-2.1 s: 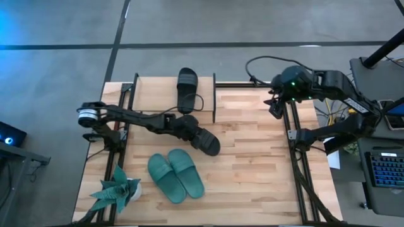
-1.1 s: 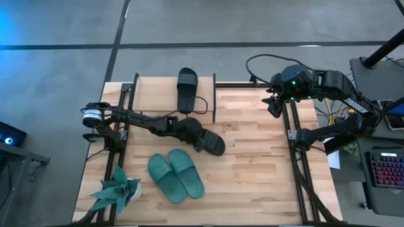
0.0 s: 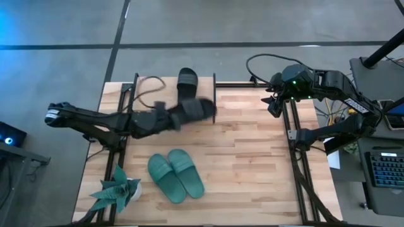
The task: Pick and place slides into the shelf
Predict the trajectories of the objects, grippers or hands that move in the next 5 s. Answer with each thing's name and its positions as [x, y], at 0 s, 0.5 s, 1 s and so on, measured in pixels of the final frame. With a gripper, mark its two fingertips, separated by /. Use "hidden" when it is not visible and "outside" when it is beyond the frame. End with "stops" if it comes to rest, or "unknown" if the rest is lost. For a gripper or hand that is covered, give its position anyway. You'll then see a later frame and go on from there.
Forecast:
black slide sandal: [189, 113] [165, 96] [157, 84] [162, 87] [162, 91] stops
robot's left gripper: [188, 113]/[188, 113] [164, 92]/[164, 92] [158, 81]/[158, 81] [163, 81]/[164, 80] [167, 87]/[168, 82] [167, 85]/[168, 79] [169, 93]/[171, 95] [151, 98]/[152, 98] [141, 98]/[141, 98] [148, 95]/[148, 95] [147, 92]/[148, 92]
robot's right gripper: [261, 100]/[265, 92] [260, 98]/[264, 90] [258, 97]/[262, 89] [258, 97]/[262, 89] [258, 97]/[262, 89] [257, 96]/[261, 88] [251, 100]/[254, 92] [220, 102]/[221, 100] [198, 93]/[198, 93] [199, 89]/[199, 89] [203, 90]/[203, 90]

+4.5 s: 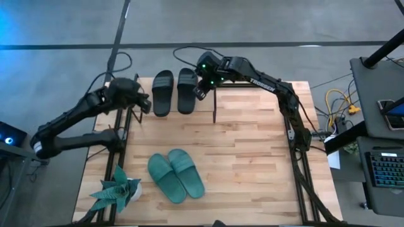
robot's left gripper: [148, 95]/[148, 95] [147, 92]/[148, 92] [155, 89]/[155, 89] stops
robot's right gripper: [199, 89]/[199, 89] [203, 90]/[203, 90] [202, 92]/[202, 92] [200, 94]/[201, 94] [198, 96]/[198, 96] [196, 100]/[196, 100] [199, 101]/[199, 101] [203, 82]/[203, 81] [200, 82]/[200, 82] stops

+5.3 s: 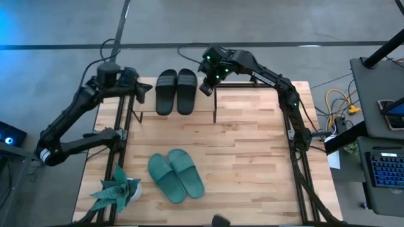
green slide sandal: [186, 173] [186, 173] [186, 173] [186, 173] [186, 173] [186, 173] [186, 173] [185, 173] [184, 173] [183, 155] [191, 138]
robot's left gripper: [151, 86]/[151, 86] [158, 109]/[158, 109] [154, 122]/[154, 122] [147, 124]/[147, 124] [142, 124]/[142, 124] [139, 129]/[139, 129] [134, 129]/[134, 129] stops
robot's right gripper: [202, 88]/[202, 88] [200, 118]/[200, 118] [203, 144]/[203, 144] [216, 166]/[216, 166] [198, 181]/[198, 181] [195, 167]/[195, 167] [194, 175]/[195, 171] [191, 172]/[192, 163] [186, 169]/[188, 162] [190, 144]/[190, 143] [198, 128]/[198, 128]

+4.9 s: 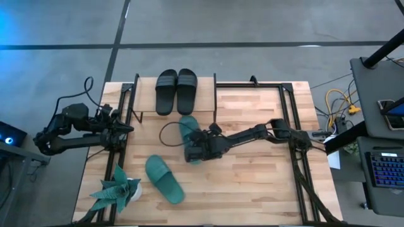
green slide sandal: [164, 179] [164, 179] [164, 179] [164, 179] [164, 179] [164, 179] [164, 179] [164, 177] [164, 160] [166, 151] [167, 150]
robot's left gripper: [136, 129]/[136, 129] [136, 129]/[136, 129] [136, 129]/[136, 129] [136, 131]/[136, 131] [144, 135]/[144, 135] [141, 137]/[141, 137] [137, 136]/[137, 136] stops
robot's right gripper: [198, 131]/[198, 131] [197, 127]/[198, 126] [194, 135]/[198, 131] [186, 151]/[189, 146] [181, 161]/[184, 157] [172, 177]/[173, 169] [167, 176]/[168, 167] [166, 170]/[167, 164] [168, 149]/[168, 149] [173, 139]/[173, 139] [171, 139]/[175, 137]

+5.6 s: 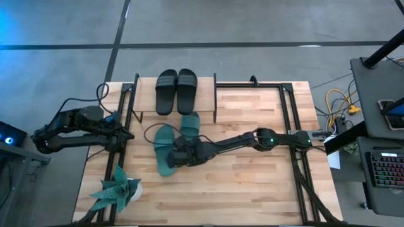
green slide sandal: [165, 151] [165, 151] [165, 151] [165, 151] [163, 143] [162, 134] [162, 134] [162, 134] [169, 131] stops
robot's left gripper: [136, 137]/[136, 137] [136, 137]/[136, 137] [136, 137]/[136, 137] [136, 137]/[136, 137] [136, 138]/[136, 138] [136, 138]/[136, 138] [143, 141]/[143, 141] [153, 140]/[153, 140] [162, 137]/[162, 137] [156, 133]/[156, 133] [159, 125]/[159, 125]
robot's right gripper: [174, 149]/[179, 146] [178, 167]/[182, 162] [170, 182]/[170, 182] [165, 181]/[165, 181] [166, 170]/[166, 169] [160, 157]/[161, 157] [188, 143]/[188, 143] [207, 145]/[208, 144] [207, 142]/[207, 142] [212, 145]/[212, 145] [203, 143]/[203, 143]

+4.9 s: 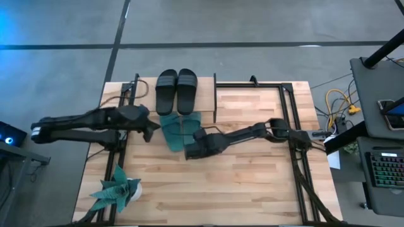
green slide sandal: [191, 127] [191, 127] [189, 127] [187, 127] [187, 127] [187, 127] [187, 121] [187, 110] stops
robot's left gripper: [160, 126]/[160, 126] [154, 126]/[154, 126] [153, 127]/[153, 127] [152, 127]/[152, 127] [152, 128]/[152, 128] [151, 129]/[151, 129] [151, 128]/[151, 128] [150, 129]/[150, 129] [150, 129]/[150, 129] [151, 141]/[151, 141] [160, 151]/[160, 151]
robot's right gripper: [202, 145]/[202, 145] [206, 141]/[206, 141] [201, 139]/[201, 139] [198, 140]/[198, 140] [190, 155]/[190, 155] [179, 156]/[179, 156] [187, 139]/[187, 139] [190, 132]/[190, 132] [175, 149]/[175, 149] [171, 143]/[171, 143] [187, 124]/[187, 124]

